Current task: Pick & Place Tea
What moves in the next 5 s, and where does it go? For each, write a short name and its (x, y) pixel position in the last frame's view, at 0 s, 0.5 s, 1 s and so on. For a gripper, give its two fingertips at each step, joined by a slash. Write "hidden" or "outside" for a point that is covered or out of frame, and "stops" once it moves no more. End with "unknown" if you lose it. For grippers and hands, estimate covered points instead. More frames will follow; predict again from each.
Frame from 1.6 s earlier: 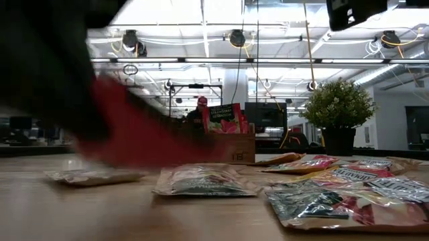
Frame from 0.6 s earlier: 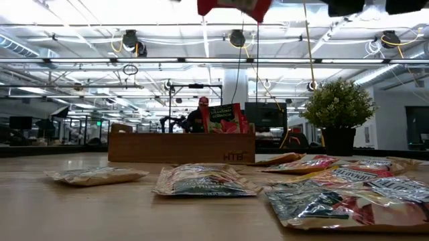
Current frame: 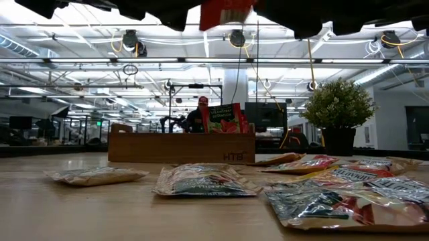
red tea packet with barcode: (228, 0) (225, 16) (223, 32) (223, 63) (225, 103) (225, 129) (224, 129) (223, 126) (223, 125) (224, 126) (226, 128)
robot's left gripper: outside (231, 14)/(231, 14) (231, 6)/(230, 5) outside outside outside outside outside outside outside outside
robot's right gripper: (260, 6)/(251, 14) outside/(252, 3) (238, 26)/(238, 26) (229, 78)/(229, 78) (230, 102)/(230, 102) (227, 126)/(227, 126) (227, 123)/(228, 123) (226, 103)/(228, 102) (224, 54)/(223, 54) (219, 117)/(219, 117) (219, 141)/(219, 141)

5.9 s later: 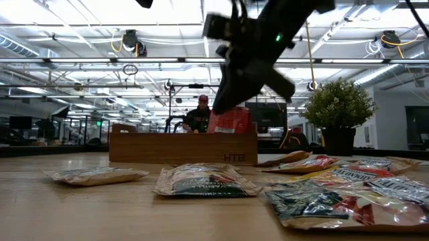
red tea packet with barcode: (229, 127) (229, 127) (229, 127) (218, 127) (213, 128) stops
wooden tea box: (183, 146) (183, 146) (183, 146) (173, 146) (168, 145) stops
yellow mango tea packet: (283, 159) (283, 159) (283, 159) (283, 159) (283, 159) (283, 159) (283, 159) (283, 159) (283, 159) (282, 159) (273, 159)
yellow mango tea packet: (295, 163) (295, 163) (295, 163) (295, 163) (295, 163) (295, 163) (295, 163) (295, 163) (295, 163) (295, 163) (286, 162)
robot's left gripper: outside outside outside outside outside outside outside outside (133, 14)/(130, 10) stops
robot's right gripper: (215, 118)/(215, 118) (253, 122)/(253, 122) (261, 160)/(261, 160) (245, 140)/(245, 140) (238, 135)/(238, 135) (249, 107)/(249, 107) (307, 77)/(307, 77) (326, 62)/(326, 62) (342, 72)/(334, 72) (292, 143)/(280, 128) (300, 164)/(287, 149)

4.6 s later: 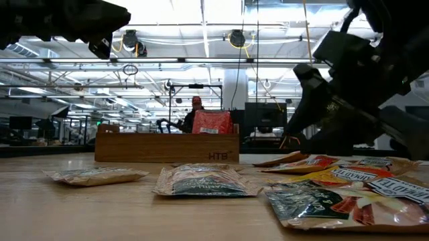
yellow mango tea packet: (282, 159) (270, 159) (259, 161) (256, 160) (252, 160) (247, 148) (241, 117) (235, 86) (235, 64) (242, 56) (249, 49)
yellow mango tea packet: (295, 163) (284, 162) (279, 162) stops
orange and red tea packet: (302, 165) (302, 167) (302, 166) (301, 166) (301, 166) (302, 166) (305, 166) (309, 166) stops
robot's left gripper: (133, 15)/(131, 11) (133, 15)/(131, 12) (133, 15)/(131, 12) (133, 14)/(131, 10) (133, 14)/(131, 10) (133, 14)/(131, 11) (133, 14)/(131, 10) (133, 5)/outside (210, 26)/(209, 22) (232, 64)/(233, 63) (198, 79)/(199, 79)
robot's right gripper: (295, 152)/(282, 137) (296, 162)/(284, 148) (282, 149)/(274, 139) (264, 137)/(256, 130) (263, 182)/(254, 171) (259, 154)/(254, 151) (256, 141)/(256, 140) (238, 74)/(238, 74) (254, 54)/(254, 54) (266, 52)/(266, 52) (267, 53)/(267, 53)

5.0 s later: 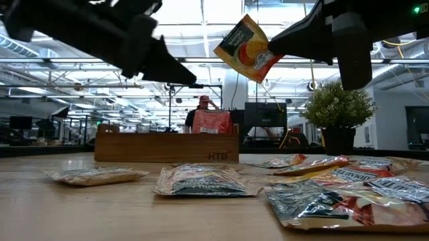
yellow mango tea packet: (249, 49) (247, 52) (246, 52) (246, 53) (240, 50) (214, 56) (137, 106) (131, 131) (133, 132) (137, 131) hidden
robot's left gripper: (198, 79)/(199, 79) (218, 62)/(223, 48) (222, 53)/(226, 40) (225, 50)/(226, 42) (227, 48)/(227, 48) (201, 45)/(201, 45) (132, 96)/(132, 96) (127, 121)/(127, 121) (128, 122)/(128, 122) (135, 120)/(135, 120) (134, 119)/(135, 121)
robot's right gripper: (267, 53)/(267, 53) (264, 55)/(264, 55) (260, 56)/(260, 56) (260, 56)/(260, 56) (259, 56)/(259, 56) stops

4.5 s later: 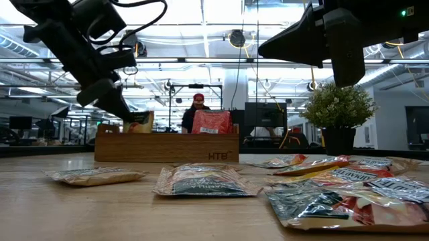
yellow mango tea packet: (277, 162) (277, 162) (277, 162) (277, 162) (275, 162) (274, 162) (265, 134) (251, 86) (249, 63) (232, 35) (229, 33)
robot's left gripper: (135, 120)/(135, 120) (134, 119)/(135, 121) (144, 97)/(146, 98) (146, 60)/(149, 56) (146, 59)/(149, 54) (146, 59)/(149, 54) (146, 59)/(149, 54) (151, 51)/(153, 46) (188, 32)/(189, 24) (210, 38)/(211, 31) (214, 22)/(215, 13)
robot's right gripper: (257, 58)/(257, 58) (257, 58)/(257, 58) (266, 53)/(267, 48) (292, 124)/(293, 125) (299, 157)/(304, 160) (289, 160)/(294, 164) (280, 165)/(282, 168) (256, 109)/(256, 109) (262, 69)/(262, 68) (241, 38)/(241, 38) (236, 39)/(237, 39)

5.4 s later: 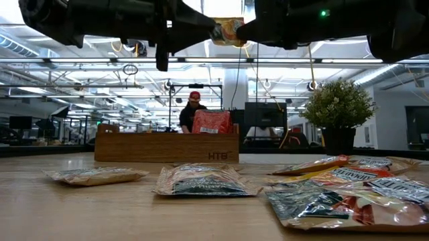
yellow mango tea packet: (229, 32) (208, 40) (164, 69) (148, 102) (134, 128) (133, 130) (132, 134) stops
robot's left gripper: (215, 31)/(217, 23) (213, 28)/(213, 27) (156, 50)/(156, 50) (130, 119)/(130, 119) (141, 126)/(140, 127) (142, 120)/(141, 124) (128, 101)/(125, 103) (135, 86)/(133, 85) (117, 125)/(117, 125) (121, 136)/(121, 136) (132, 127)/(132, 127)
robot's right gripper: (237, 38)/(237, 38) (229, 45)/(230, 45) (246, 57)/(248, 56) (248, 69)/(250, 69) (249, 72)/(251, 72) (250, 77)/(252, 76) (266, 107)/(268, 104) (280, 106)/(281, 104) (271, 110)/(273, 109) stops

